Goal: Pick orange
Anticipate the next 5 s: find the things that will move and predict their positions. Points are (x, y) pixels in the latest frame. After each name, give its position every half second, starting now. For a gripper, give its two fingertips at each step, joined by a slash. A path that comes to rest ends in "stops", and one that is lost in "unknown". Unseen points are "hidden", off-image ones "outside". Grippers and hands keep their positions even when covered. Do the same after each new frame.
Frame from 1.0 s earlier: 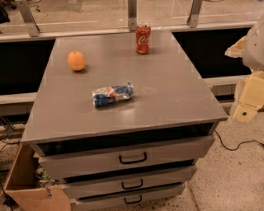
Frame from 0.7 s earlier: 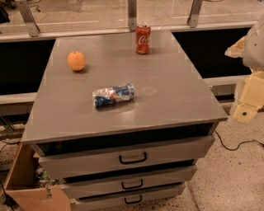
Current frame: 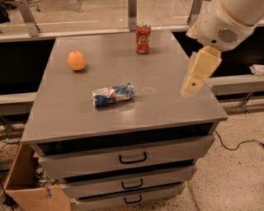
orange: (77, 61) (77, 61) (77, 61) (77, 61) (77, 61) (77, 61) (77, 61) (77, 61) (77, 61) (79, 59) (86, 54)
robot gripper: (186, 94)/(188, 34) (164, 80)/(173, 23) (147, 71)/(164, 19) (121, 61)/(143, 19) (100, 56)/(125, 22) (84, 56)/(110, 27) (74, 60)/(99, 33) (70, 66)/(93, 39) (66, 72)/(88, 44) (67, 69)/(80, 50) (75, 63)/(86, 46)

